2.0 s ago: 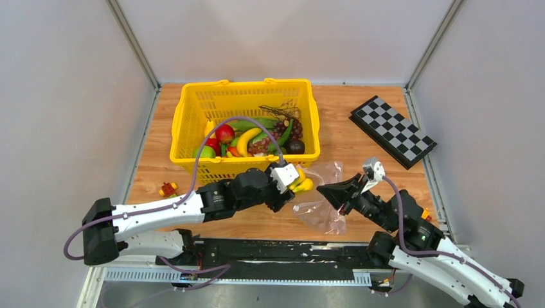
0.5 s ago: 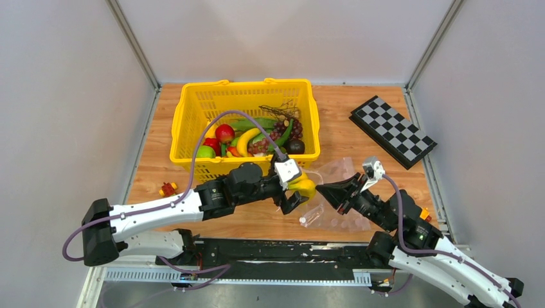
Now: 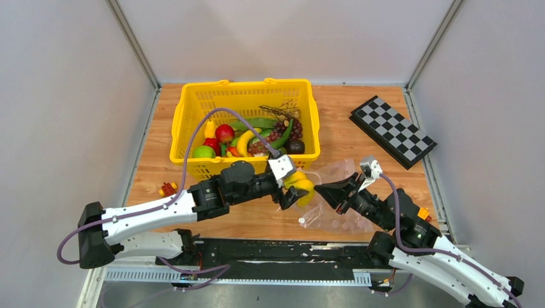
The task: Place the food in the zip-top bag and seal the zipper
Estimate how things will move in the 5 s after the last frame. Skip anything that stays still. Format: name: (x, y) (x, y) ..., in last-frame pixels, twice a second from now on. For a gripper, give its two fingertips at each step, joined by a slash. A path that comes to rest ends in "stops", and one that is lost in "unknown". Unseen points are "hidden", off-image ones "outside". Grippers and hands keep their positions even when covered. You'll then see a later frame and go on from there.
yellow banana bunch: (299, 185) (295, 179) (297, 177) (307, 195) (317, 213) (322, 215) (331, 198) (334, 205) (336, 210) stops
clear zip-top bag: (335, 197) (324, 196) (316, 194) (316, 194) (316, 195) (318, 192) (333, 182) (325, 191) stops
leafy green vegetable: (252, 124) (252, 124) (252, 124) (252, 124) (252, 124) (252, 124) (252, 124) (252, 124) (252, 121) (250, 113) (250, 113)
brown twig with tan longan fruit: (282, 112) (282, 112) (282, 112) (282, 112) (282, 112) (282, 112) (282, 112) (282, 112) (281, 108) (278, 99) (278, 99)
robot's left gripper: (297, 168)/(308, 191) (292, 166)/(301, 182) (292, 166)/(300, 182) (297, 169)/(307, 195) (285, 156)/(301, 179) (293, 181)/(297, 185) (314, 175)/(314, 175) (294, 170)/(309, 183) (274, 159)/(292, 173) (274, 149)/(292, 165) (251, 120)/(273, 137)
robot's right gripper: (314, 187)/(315, 185) (315, 186)/(316, 185) (319, 182)/(320, 181) (323, 182)/(324, 180) (318, 179)/(319, 178) (315, 180)/(316, 179) (355, 165)/(356, 164) (332, 175)/(334, 174) (317, 182)/(319, 181) stops

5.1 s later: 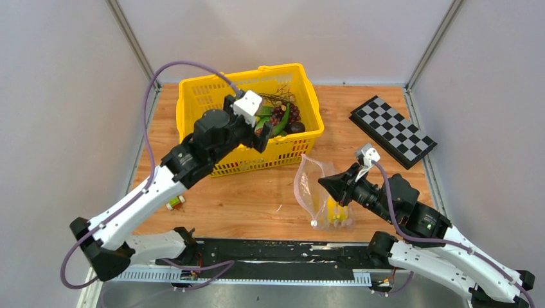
leafy green vegetable: (250, 113) (250, 113) (250, 113) (250, 113) (250, 109) (243, 110) (234, 124) (250, 129) (252, 133) stops
robot's left gripper: (248, 112)/(272, 128) (225, 100)/(244, 112) (230, 105)/(245, 119) (236, 113)/(246, 123) (239, 110)/(239, 110) (235, 113)/(235, 113) (235, 103)/(235, 103) (234, 130)/(247, 141) (230, 101)/(247, 119) (253, 116)/(262, 133) (263, 132)/(267, 149)

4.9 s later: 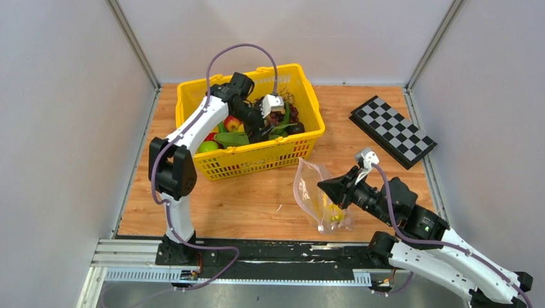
yellow banana bunch: (336, 209) (336, 209) (334, 209) (334, 208) (335, 207) (334, 206) (332, 204) (330, 203) (330, 197) (317, 196) (314, 196)
clear zip-top bag: (322, 197) (322, 197) (322, 197) (322, 197) (323, 195) (325, 196) (325, 198) (324, 201) (322, 206) (298, 225) (294, 226)
leafy green vegetable: (250, 136) (250, 134) (256, 120) (253, 112) (244, 127) (277, 155) (306, 174) (316, 183) (312, 206) (289, 234) (286, 235)
robot's left gripper: (264, 129)/(268, 146) (261, 143)/(263, 149) (253, 116)/(255, 119) (253, 108)/(255, 111) (255, 127)/(255, 130) (297, 165)/(296, 169) (327, 181)/(326, 183) (328, 172)/(327, 193) (325, 175)/(328, 197) (299, 165)/(308, 186) (252, 158)/(270, 172)
robot's right gripper: (318, 183)/(320, 182) (318, 183)/(320, 182) (319, 184)/(321, 182) (319, 184)/(321, 182) (321, 180)/(323, 179) (323, 178)/(324, 177) (325, 178)/(326, 177) (327, 177)/(328, 176) (327, 177)/(329, 176) (325, 176)/(327, 175) (294, 203)/(302, 195)

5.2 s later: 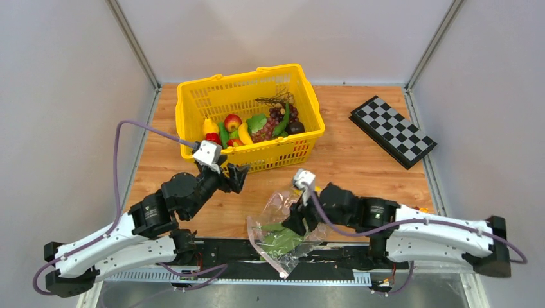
yellow banana bunch: (313, 196) (313, 196) (313, 196) (315, 196) (321, 208) (339, 216) (339, 216) (337, 215) (328, 214) (335, 216) (337, 214)
clear zip-top bag: (293, 226) (298, 221) (298, 220) (301, 213) (316, 192) (324, 195) (324, 196) (323, 195) (324, 189) (332, 186) (322, 190)
leafy green vegetable: (285, 236) (289, 231) (290, 231) (288, 227) (311, 188) (316, 188) (315, 188) (315, 187) (323, 182) (332, 183) (316, 182)
robot's left gripper: (230, 156)/(250, 165) (201, 163)/(224, 167) (195, 169)/(218, 173) (198, 172)/(220, 178) (223, 172)/(242, 183) (274, 177)/(289, 190) (287, 180)/(297, 187) (297, 187)/(298, 187) (309, 163)/(309, 163) (310, 168)/(310, 168) (276, 171)/(289, 182)
robot's right gripper: (282, 224)/(291, 211) (248, 254)/(256, 234) (254, 250)/(262, 233) (261, 235)/(262, 233) (319, 178)/(320, 177) (322, 179)/(324, 179) (323, 179)/(324, 178) (321, 180)/(323, 180) (329, 173)/(331, 172) (349, 160)/(351, 160) (316, 170)/(318, 170)

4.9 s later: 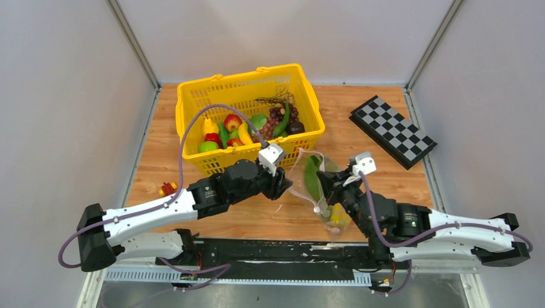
clear zip-top bag: (323, 191) (321, 188) (323, 186) (326, 185) (325, 185) (326, 185) (327, 185) (328, 185) (335, 182) (344, 178) (345, 178)
leafy green vegetable: (318, 183) (314, 181) (319, 179) (324, 177) (322, 178) (323, 177) (325, 178) (325, 178) (330, 177) (339, 175) (341, 176)
brown twig with tan longan fruit: (278, 100) (278, 100) (278, 100) (278, 100) (278, 100) (278, 102) (271, 98) (261, 102) (269, 118) (285, 139) (291, 148)
robot's left gripper: (284, 175)/(292, 182) (253, 144)/(276, 160) (233, 118)/(258, 130) (237, 108)/(258, 114) (254, 102)/(272, 105) (266, 100)/(266, 100) (260, 95)/(260, 95) (246, 100)/(246, 100) (247, 122)/(247, 122) (264, 140)/(264, 140) (260, 146)/(260, 146)
robot's right gripper: (319, 171)/(321, 170) (317, 166)/(319, 165) (331, 163)/(333, 162) (333, 162)/(335, 162) (331, 163)/(333, 162) (332, 163)/(334, 163) (335, 164)/(337, 164) (334, 166)/(336, 165) (327, 166)/(329, 166) (351, 155)/(353, 154) (323, 163)/(325, 162)

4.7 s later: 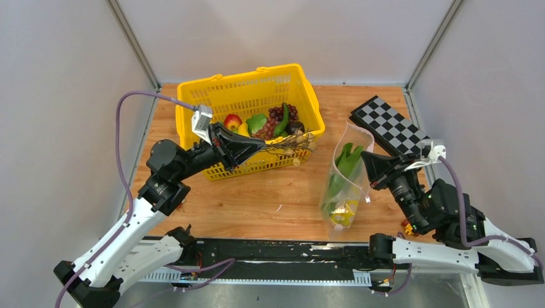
clear zip-top bag: (347, 177) (344, 179) (341, 181) (338, 183) (335, 185) (332, 187) (329, 189) (326, 191) (323, 193) stops
leafy green vegetable: (342, 174) (340, 177) (337, 180) (335, 182) (332, 185) (330, 187) (327, 190) (324, 192) (322, 195) stops
brown twig with tan longan fruit: (291, 146) (290, 149) (290, 152) (289, 155) (288, 158) (287, 161) (286, 164) (286, 167) (285, 170) (272, 167) (259, 165)
robot's left gripper: (265, 142)/(265, 142) (254, 151)/(254, 151) (262, 169)/(262, 169) (275, 170)/(275, 170) (277, 172)/(277, 172) (273, 169)/(273, 169) (273, 170)/(273, 170) (274, 172)/(274, 172) (270, 170)/(270, 170) (255, 167)/(255, 167) (231, 168)/(231, 168)
robot's right gripper: (362, 152)/(364, 152) (312, 171)/(314, 170) (324, 166)/(326, 166) (316, 167)/(318, 167) (318, 167)/(321, 166) (319, 167)/(321, 166) (323, 165)/(325, 165) (322, 165)/(324, 165) (319, 167)/(323, 166) (304, 169)/(318, 164) (285, 167)/(302, 157)

